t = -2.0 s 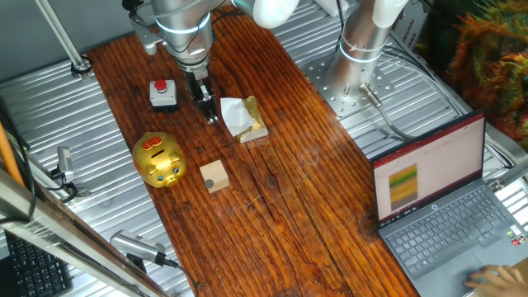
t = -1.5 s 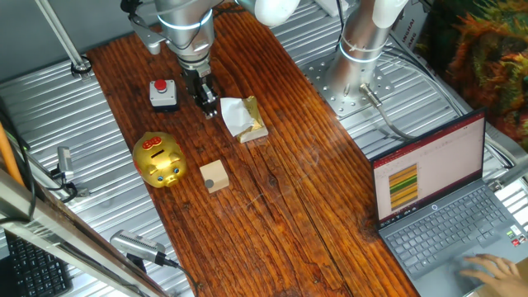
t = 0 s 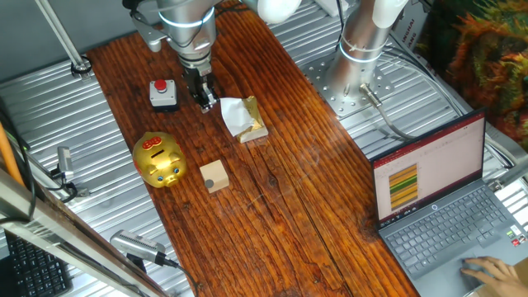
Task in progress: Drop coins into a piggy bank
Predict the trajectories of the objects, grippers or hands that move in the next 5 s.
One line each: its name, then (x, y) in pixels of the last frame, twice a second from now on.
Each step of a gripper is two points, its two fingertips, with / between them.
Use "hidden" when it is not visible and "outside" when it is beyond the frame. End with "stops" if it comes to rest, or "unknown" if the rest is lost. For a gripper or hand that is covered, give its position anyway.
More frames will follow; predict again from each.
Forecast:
gripper: (205, 110)/(205, 110) (207, 118)/(207, 118) (207, 155)/(207, 155) (198, 185)/(198, 185) (198, 189)/(198, 189) (197, 191)/(197, 191) (201, 188)/(201, 188) stops

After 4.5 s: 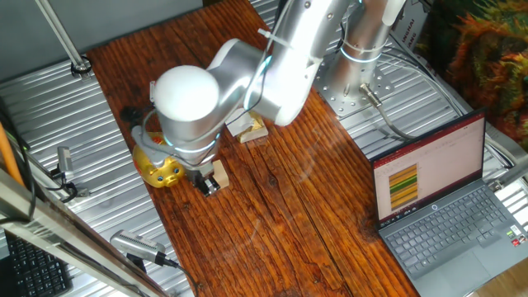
gripper: (201, 186)/(201, 186) (202, 186)/(202, 186) (206, 185)/(206, 185) (213, 194)/(213, 194) (223, 195)/(223, 195) (226, 200)/(226, 200) (230, 199)/(230, 199) (233, 197)/(233, 197) (233, 197)/(233, 197) stops

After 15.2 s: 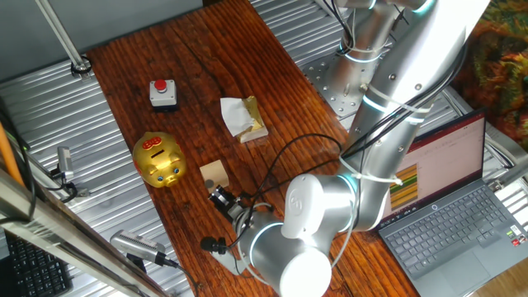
gripper: (215, 193)/(215, 193) (215, 192)/(215, 192) (216, 193)/(213, 191) (215, 194)/(211, 189) (214, 193)/(210, 189) (214, 191)/(209, 187) stops

